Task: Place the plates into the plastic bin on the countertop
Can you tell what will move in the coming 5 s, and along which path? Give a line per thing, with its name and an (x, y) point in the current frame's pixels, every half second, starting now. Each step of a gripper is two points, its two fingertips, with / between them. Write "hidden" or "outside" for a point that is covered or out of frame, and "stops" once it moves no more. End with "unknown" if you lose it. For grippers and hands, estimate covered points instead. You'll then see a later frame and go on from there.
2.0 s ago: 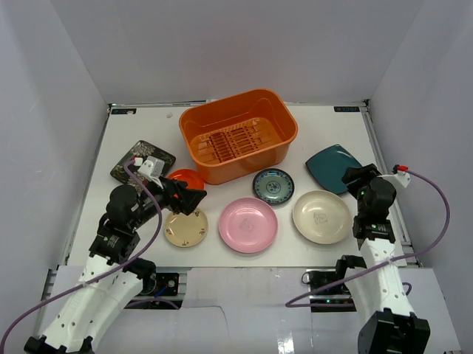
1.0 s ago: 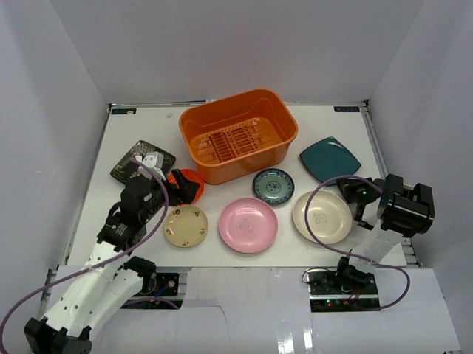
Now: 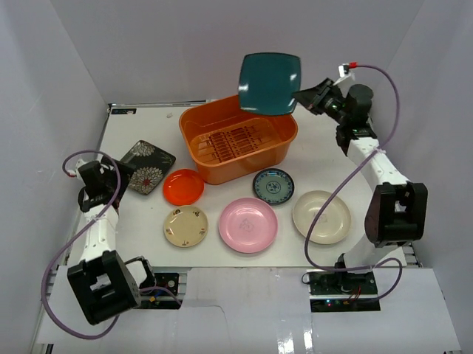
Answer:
teal square plate: (270, 83) (237, 132) (236, 141) (236, 144) (236, 144) (236, 144) (236, 144) (236, 144) hidden hidden hidden
black floral square plate: (143, 167) (143, 167) (145, 166) (146, 163) (137, 136) (186, 110) (235, 119) (245, 133) (241, 140) stops
robot's left gripper: (126, 184)/(134, 166) (132, 196)/(136, 177) (131, 183)/(133, 171) (132, 176)/(132, 176) (120, 158)/(120, 158) (173, 105)/(173, 105) (220, 123)/(220, 123) (220, 129)/(231, 124) (218, 112)/(235, 106) (211, 182)/(229, 182) (207, 215)/(226, 216)
robot's right gripper: (294, 93)/(294, 94) (256, 129)/(256, 129) (248, 131)/(261, 135) (250, 116)/(264, 117) (235, 134)/(248, 131) (254, 131)/(255, 131) (279, 162)/(279, 162) (277, 175)/(289, 174) (284, 204)/(299, 204) (293, 217)/(306, 217) (302, 212)/(303, 212)

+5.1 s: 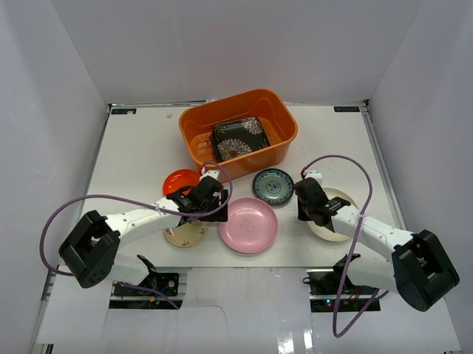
large cream plate: (331, 215) (318, 174) (268, 112) (250, 128) (242, 136) (242, 136) (242, 136) (242, 136) (242, 136) (242, 136) hidden
pink round plate: (248, 225) (250, 225) (249, 211) (242, 184) (239, 157) (239, 133) (241, 135) stops
blue patterned plate: (273, 187) (274, 186) (274, 185) (274, 185) (274, 185) (274, 185) (274, 185) (275, 184) (272, 144) (246, 126) (242, 137)
small orange plate: (183, 187) (183, 187) (183, 187) (183, 187) (183, 187) (183, 187) (183, 187) (183, 187) (183, 187) (184, 185) (180, 171)
robot's left gripper: (208, 215)/(226, 216) (228, 216)/(228, 216) (221, 206)/(221, 206) (203, 185)/(203, 185) (212, 139)/(212, 139) (217, 121)/(217, 121) (203, 121)/(223, 118) (169, 186)/(185, 180) (155, 194)/(167, 182) (164, 188)/(171, 182) (162, 182)/(162, 182)
robot's right gripper: (303, 212)/(303, 212) (298, 166)/(298, 166) (239, 109)/(239, 109) (217, 139)/(231, 129) (316, 115)/(316, 115) (295, 183)/(307, 187) (287, 186)/(295, 190) (291, 190)/(291, 190) (295, 144)/(295, 144) (264, 124)/(264, 124) (246, 130)/(262, 131)

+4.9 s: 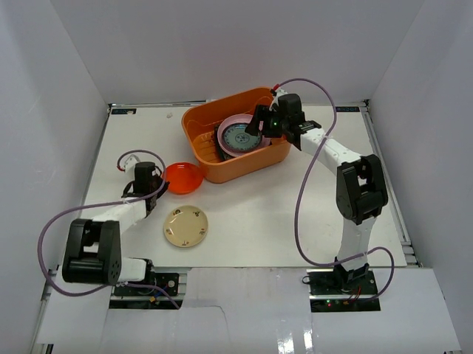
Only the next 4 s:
small orange plate: (183, 178) (179, 142) (232, 121) (238, 128) (243, 137) (244, 139) (244, 139) (244, 139) hidden
small beige decorated plate: (186, 226) (186, 226) (186, 226) (186, 226) (186, 226) (200, 230) (230, 123) (239, 132) (242, 137)
robot's left gripper: (164, 182)/(164, 182) (148, 141)/(148, 141) (212, 119)/(212, 119) (213, 126)/(228, 121) (196, 109)/(218, 105) (161, 175)/(184, 173) (151, 179)/(175, 177) (155, 179)/(179, 178) (158, 177)/(182, 176)
robot's right gripper: (247, 130)/(261, 131) (254, 168)/(265, 166) (253, 216)/(259, 215) (226, 230)/(237, 228) (201, 222)/(208, 222) (220, 222)/(220, 222) (252, 120)/(252, 120) (250, 128)/(265, 130) (275, 135)/(295, 133)

